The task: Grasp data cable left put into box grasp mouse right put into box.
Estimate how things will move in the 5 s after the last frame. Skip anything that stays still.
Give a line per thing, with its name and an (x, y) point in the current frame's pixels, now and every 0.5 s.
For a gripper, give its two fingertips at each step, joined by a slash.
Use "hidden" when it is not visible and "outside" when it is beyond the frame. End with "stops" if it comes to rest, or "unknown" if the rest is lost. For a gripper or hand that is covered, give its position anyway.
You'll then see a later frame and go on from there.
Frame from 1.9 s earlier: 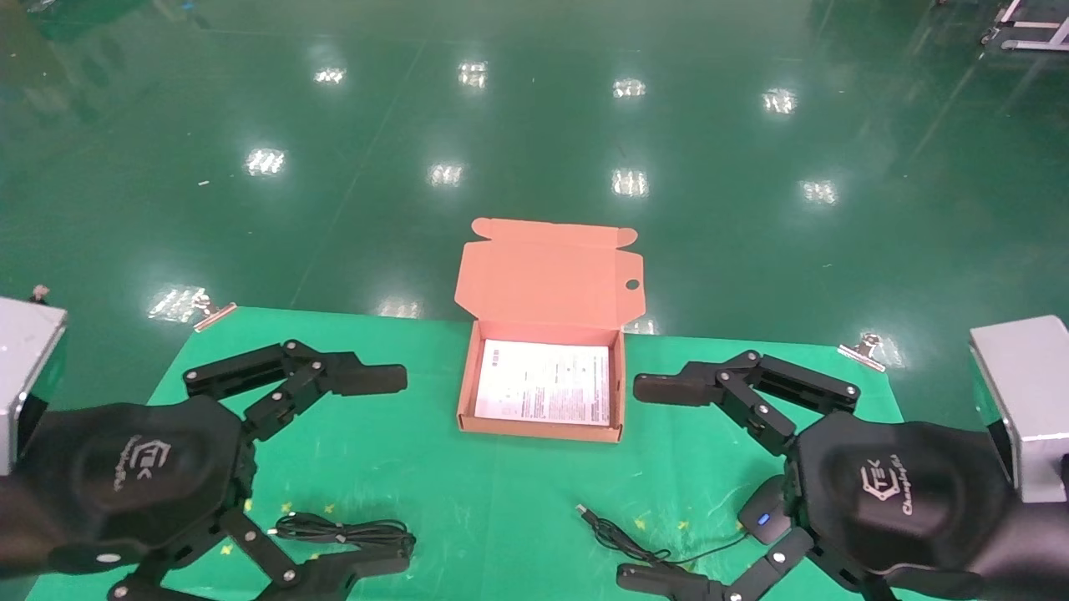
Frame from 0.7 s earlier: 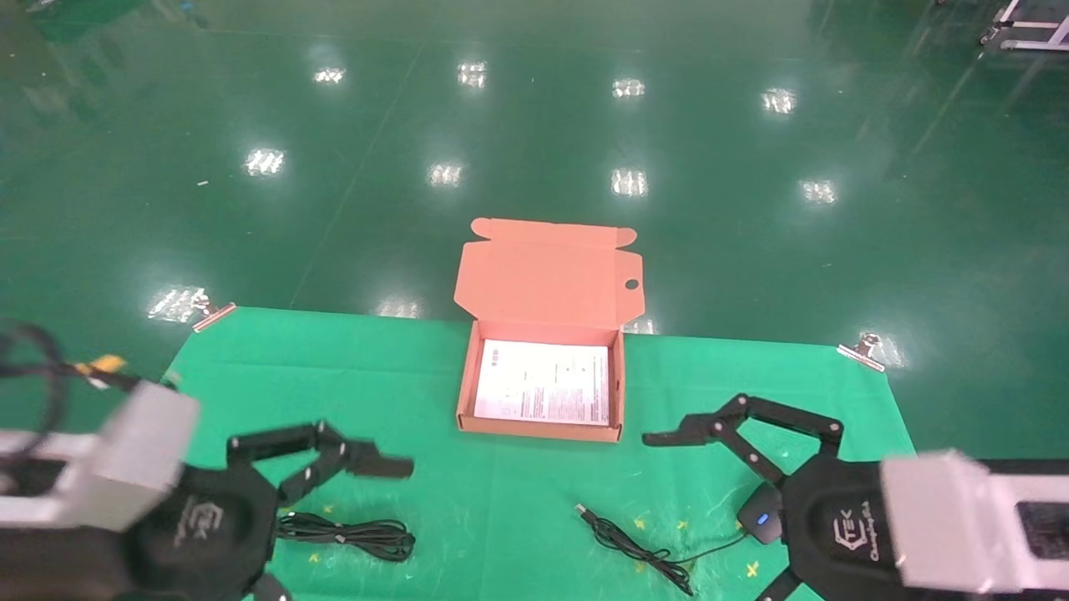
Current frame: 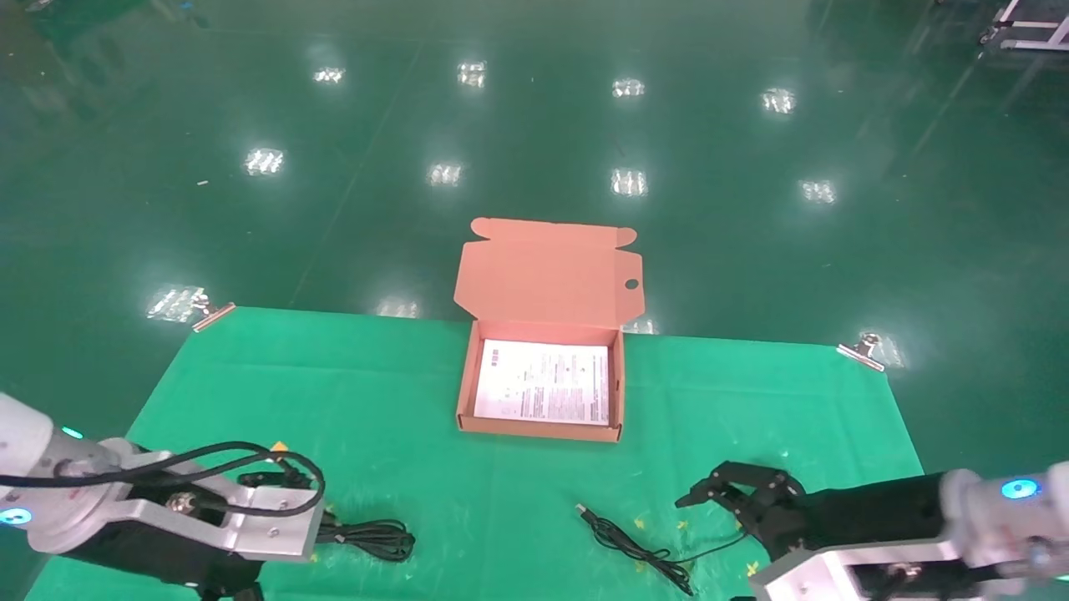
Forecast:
coiled black data cable: (344, 534) (344, 534) (344, 534) (344, 534) (344, 534) (345, 535) (347, 536) (350, 530) (352, 440) (369, 291) (400, 192)
black wired mouse: (770, 507) (770, 507) (770, 507) (770, 507) (770, 507) (770, 507) (770, 507) (780, 500) (732, 429) (621, 290) (559, 240)
robot's left gripper: outside/(338, 542) (305, 599)/(322, 520) (329, 597)/(334, 525) (335, 586)/(337, 519) (329, 581)/(330, 516) (330, 578)/(331, 518) (334, 568)/(334, 529) (336, 553)/(336, 538) (333, 465)/(333, 456) (355, 305)/(355, 297) (381, 202)/(380, 193)
robot's right gripper: outside/(688, 522) outside/(680, 542) outside/(667, 544) outside/(652, 545) outside/(654, 535) outside/(653, 538) (659, 590)/(652, 550) (663, 567)/(661, 554) (706, 419)/(707, 413) (644, 199)/(647, 192) (559, 100)/(563, 93)

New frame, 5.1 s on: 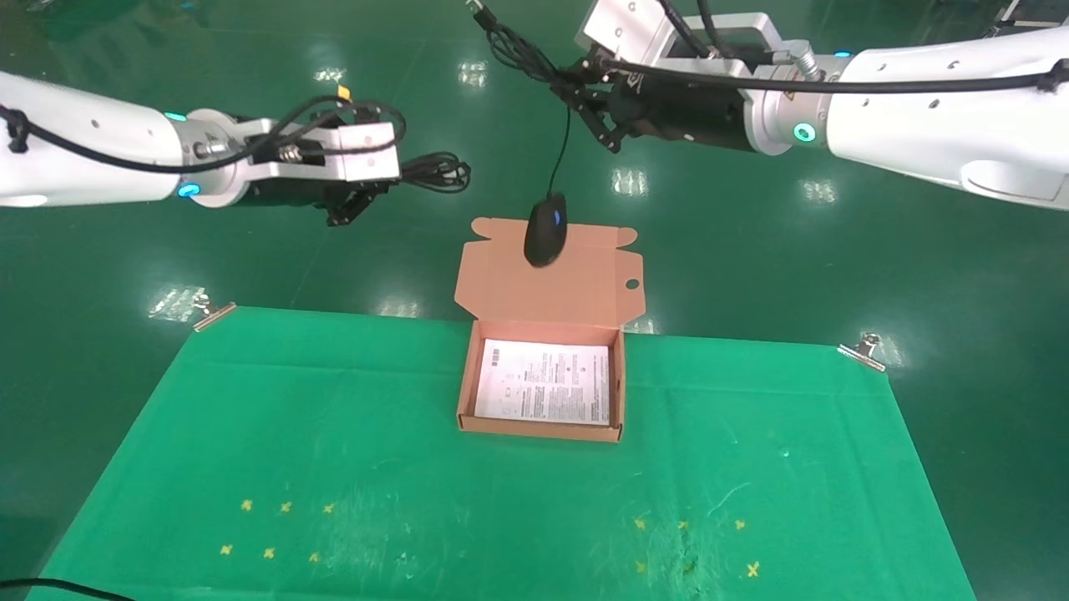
coiled black data cable: (406, 172) (386, 194) (354, 224) (354, 224) (354, 224) (354, 224) (399, 245) (445, 271) (492, 307) (538, 343) (556, 384)
black wired mouse: (546, 230) (558, 264) (524, 316) (526, 338) (527, 361) (528, 384) stops
robot's left gripper: (381, 195)/(380, 186) (357, 214)/(355, 205) (327, 239)/(326, 230) (326, 240)/(324, 232) (326, 241)/(324, 232) (326, 241)/(324, 232) (348, 249)/(346, 241) (438, 294)/(438, 286) (498, 336)/(498, 329) (524, 356)/(524, 348) (518, 346)/(518, 331)
robot's right gripper: (553, 102)/(556, 95) (534, 165)/(537, 158) (505, 236)/(508, 230) (501, 285)/(505, 280) (533, 322)/(536, 318) (533, 342)/(538, 337) (549, 333)/(562, 317) (616, 297)/(645, 262) (688, 275)/(729, 228) (707, 272)/(752, 222) (710, 260)/(756, 210)

